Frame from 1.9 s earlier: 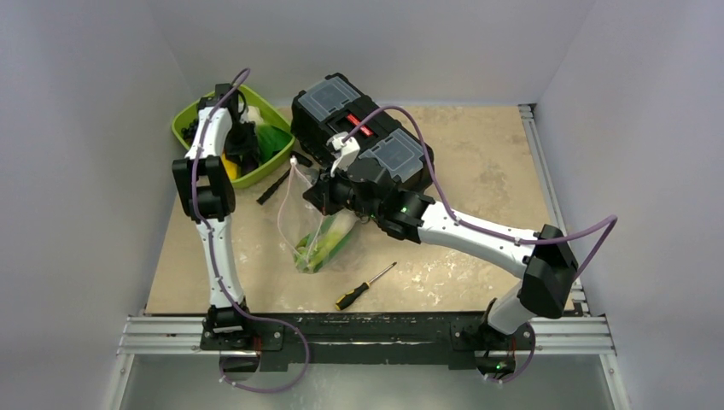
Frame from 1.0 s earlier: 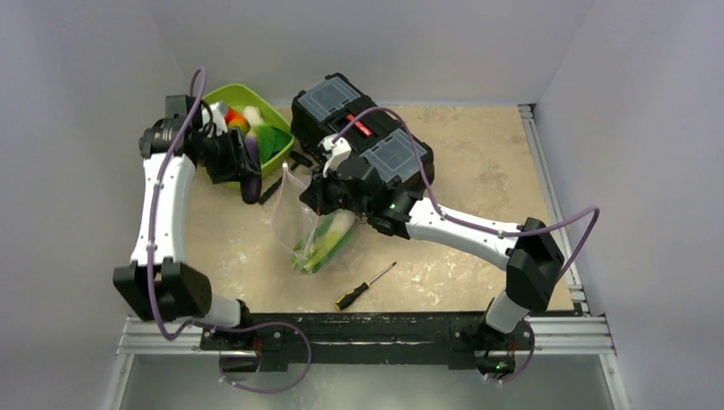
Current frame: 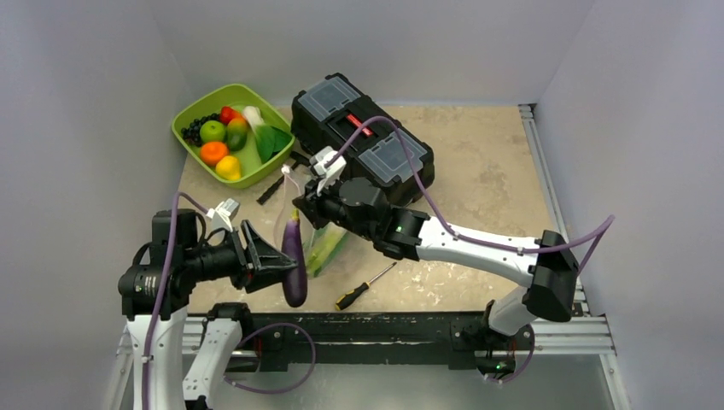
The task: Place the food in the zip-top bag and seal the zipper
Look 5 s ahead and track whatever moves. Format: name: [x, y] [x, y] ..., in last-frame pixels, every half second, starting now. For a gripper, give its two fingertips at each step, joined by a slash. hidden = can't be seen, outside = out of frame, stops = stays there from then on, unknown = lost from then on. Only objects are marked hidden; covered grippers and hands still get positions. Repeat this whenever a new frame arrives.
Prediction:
clear zip-top bag: [313, 227] [303, 234] [301, 241] [304, 243] [306, 243] [307, 244] [306, 245] [306, 246] [302, 239] [293, 222] [295, 220]
purple eggplant: [294, 261] [300, 257] [296, 245] [296, 238] [298, 239] [299, 240] [297, 240] [296, 242] [287, 234] [272, 212] [282, 211]
pale green stalk vegetable: [325, 247] [314, 244] [309, 250] [312, 256] [316, 257] [319, 257] [317, 258] [315, 259] [311, 251] [299, 235] [296, 229]
robot's left gripper: [289, 273]/[296, 262] [297, 270]/[300, 253] [293, 256]/[293, 239] [288, 246]/[290, 213] [280, 259]/[285, 229] [277, 241]/[290, 229] [263, 219]/[281, 229] [277, 216]/[290, 228] [279, 223]/[285, 228] [251, 196]/[263, 206] [263, 186]/[288, 213]
robot's right gripper: [295, 199]/[296, 198] [297, 205]/[298, 204] [291, 215]/[292, 214] [290, 214]/[291, 213] [290, 213]/[291, 212] [287, 214]/[288, 213] [285, 214]/[285, 214] [282, 217]/[283, 216] [278, 210]/[279, 209] [274, 188]/[275, 188] [273, 182]/[274, 182]

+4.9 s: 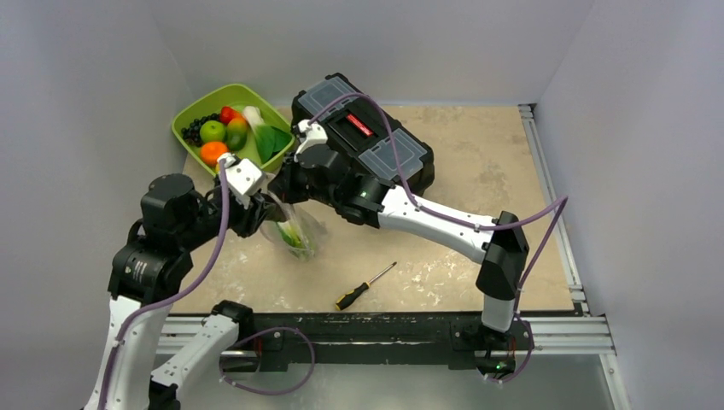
clear zip-top bag: [293, 223] [301, 211] [326, 216] [329, 216] [294, 229] [295, 225] [297, 224] [299, 223] [299, 223] [303, 220] [308, 215]
purple eggplant: [275, 211] [302, 213] [335, 224] [347, 221] [315, 233] [318, 229] [320, 228] [321, 228] [321, 227] [324, 227] [330, 226]
pale green stalk vegetable: [292, 232] [306, 221] [329, 232] [336, 237] [308, 250] [308, 244] [308, 243] [309, 242] [309, 242] [309, 238] [311, 232]
yellow pear: [228, 168] [228, 168] [228, 168] [228, 168] [228, 168] [228, 168] [228, 168] [229, 168] [236, 162] [252, 157] [270, 179]
robot's left gripper: [263, 191]/[275, 203] [276, 203]/[297, 230] [237, 216]/[270, 224] [210, 196]/[241, 181] [216, 168]/[240, 152] [211, 162]/[238, 155] [223, 160]/[238, 157] [221, 167]/[240, 165] [226, 159]/[234, 157] [243, 164]/[252, 163] [255, 192]/[265, 193]
robot's right gripper: [270, 185]/[271, 185] [281, 183]/[283, 183] [314, 186]/[315, 186] [308, 182]/[309, 182] [281, 193]/[282, 193] [283, 189]/[284, 189] [286, 189]/[287, 189] [287, 188]/[288, 188] [287, 188]/[288, 188] [289, 185]/[290, 185] [299, 177]/[300, 176]

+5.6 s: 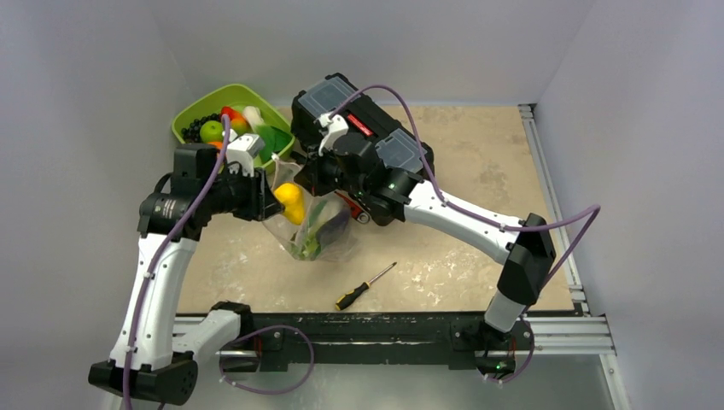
yellow pear: [290, 202] [293, 203] [307, 204] [317, 204] stops
robot's left gripper: [273, 205]/[282, 207] [276, 205]/[287, 206] [257, 197]/[284, 201] [182, 186]/[223, 169] [193, 162]/[222, 141] [195, 143]/[226, 133] [197, 137]/[223, 123] [199, 148]/[220, 129] [213, 139]/[218, 133] [196, 107]/[204, 98] [209, 150]/[227, 135]

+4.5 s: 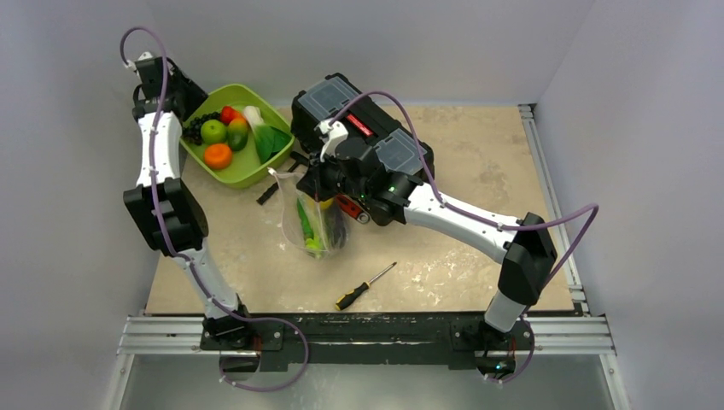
orange fruit: [218, 156] [219, 157] [222, 160] [220, 165] [247, 155] [271, 189] [288, 210] [299, 222] [311, 222] [322, 213] [323, 212]
robot's left gripper: [195, 107]/[205, 96] [208, 148]/[226, 134] [209, 161]/[231, 152] [217, 161]/[228, 157] [231, 144]/[242, 137] [264, 189]/[274, 188] [302, 211]/[310, 211] [287, 216]/[299, 215] [277, 200]/[300, 201] [201, 191]/[241, 176] [206, 160]/[230, 135]

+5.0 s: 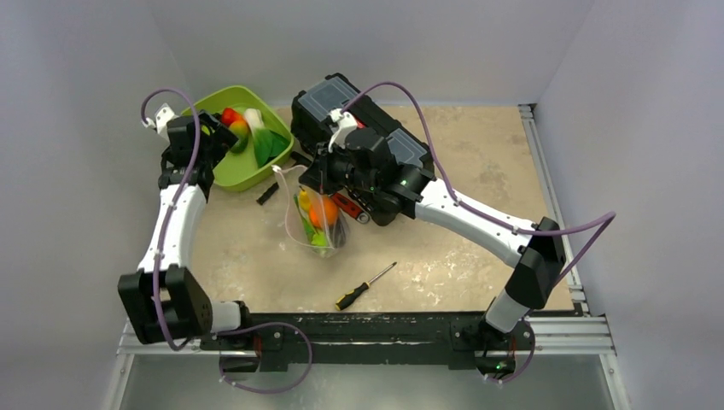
pale green stalk vegetable: [312, 225] [317, 224] [321, 222] [321, 222] [321, 222] [322, 223] [322, 224] [322, 221] [308, 240] [311, 242] [321, 243]
green-orange mango: [238, 136] [238, 136] [239, 137] [241, 137] [242, 135] [258, 144] [287, 165] [304, 218] [296, 221] [304, 220] [311, 227]
robot's left gripper: [206, 159]/[229, 133] [222, 149]/[236, 128] [223, 152]/[234, 127] [235, 147]/[241, 130] [238, 143]/[242, 131] [231, 118]/[236, 105] [272, 166]/[282, 160] [296, 222]/[311, 218] [288, 223]/[301, 212] [290, 217]/[306, 199] [241, 206]/[272, 191]

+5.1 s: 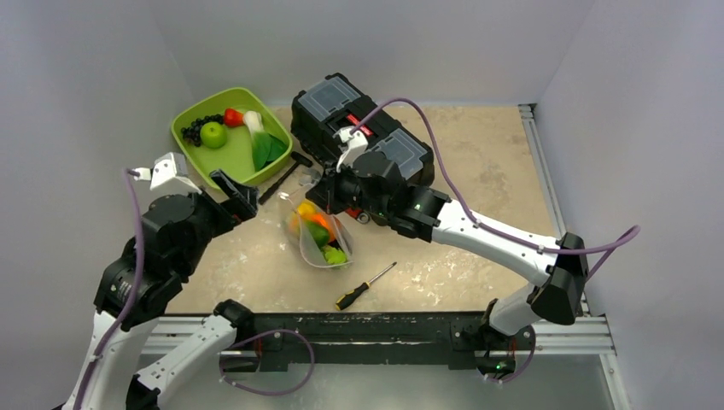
clear zip-top bag: [317, 227] [322, 226] [324, 224] [327, 220] [329, 216] [330, 215] [331, 213] [336, 211] [319, 225] [295, 239] [285, 233]
purple eggplant: [338, 236] [342, 234] [344, 232] [347, 228] [349, 225] [351, 224] [352, 222] [356, 220] [345, 243] [320, 258] [310, 247]
pale green stalk vegetable: [324, 245] [330, 244] [335, 241] [340, 237] [343, 233] [344, 232] [346, 230] [349, 228] [322, 244] [293, 259] [281, 254]
yellow pear: [303, 215] [308, 215] [309, 215] [309, 214] [310, 212] [311, 211] [311, 210] [317, 206] [313, 216] [295, 231] [289, 225]
orange fruit: [322, 227] [327, 227] [330, 225] [335, 221] [338, 218] [339, 215] [339, 213] [344, 212] [333, 226] [309, 239] [300, 230]
green-orange mango: [312, 230] [318, 230] [321, 228] [325, 224] [328, 223] [329, 221] [330, 220] [333, 214] [313, 226] [290, 239] [281, 235]
green apple: [214, 135] [214, 135] hidden hidden [214, 135] [214, 136] [215, 139] [239, 149] [255, 177] [256, 209] [262, 218]
robot's left gripper: [220, 203]/[256, 188] [190, 189]/[220, 163] [200, 149]/[219, 122] [199, 150]/[217, 127] [198, 145]/[212, 120] [206, 150]/[211, 122] [213, 149]/[216, 128] [229, 148]/[235, 126] [253, 181]/[268, 170] [249, 226]/[271, 222] [255, 234]/[274, 226]
robot's right gripper: [307, 193]/[309, 193] [315, 192]/[316, 192] [318, 190]/[319, 190] [325, 184]/[326, 184] [329, 179]/[330, 178] [329, 177]/[330, 177] [327, 177]/[328, 177] [335, 172]/[336, 172] [309, 185]/[311, 185] [269, 200]/[271, 199] [266, 192]/[267, 191]

